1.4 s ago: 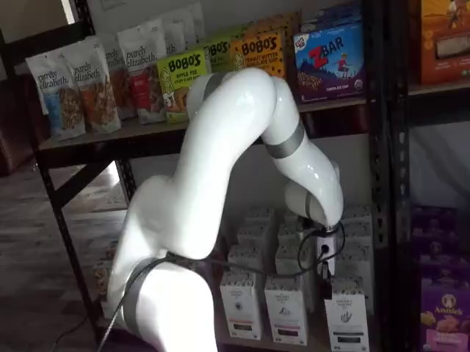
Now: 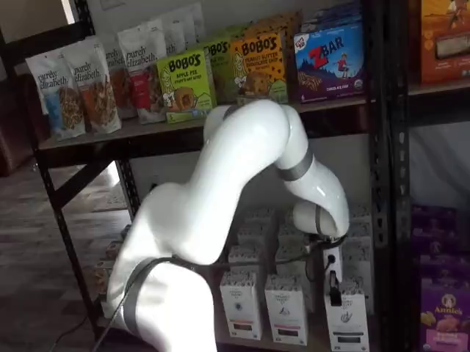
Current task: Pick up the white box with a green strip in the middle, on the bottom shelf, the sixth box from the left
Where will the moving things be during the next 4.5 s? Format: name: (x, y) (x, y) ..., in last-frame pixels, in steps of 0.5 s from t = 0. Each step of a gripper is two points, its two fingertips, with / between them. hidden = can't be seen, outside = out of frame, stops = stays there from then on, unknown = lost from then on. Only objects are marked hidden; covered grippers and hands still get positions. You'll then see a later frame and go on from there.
white box with green strip: (347, 315) (347, 315) (347, 315) (347, 315) (347, 316) (347, 317) (346, 319) (339, 314) (329, 305) (322, 294)
gripper: (336, 301)/(337, 277) (338, 305)/(339, 281) (339, 307)/(339, 283) (338, 307)/(338, 288) (337, 306)/(338, 289) (339, 306)/(339, 291) (337, 309)/(338, 294) (330, 302)/(330, 287) (318, 294)/(319, 279) (307, 279)/(308, 263)

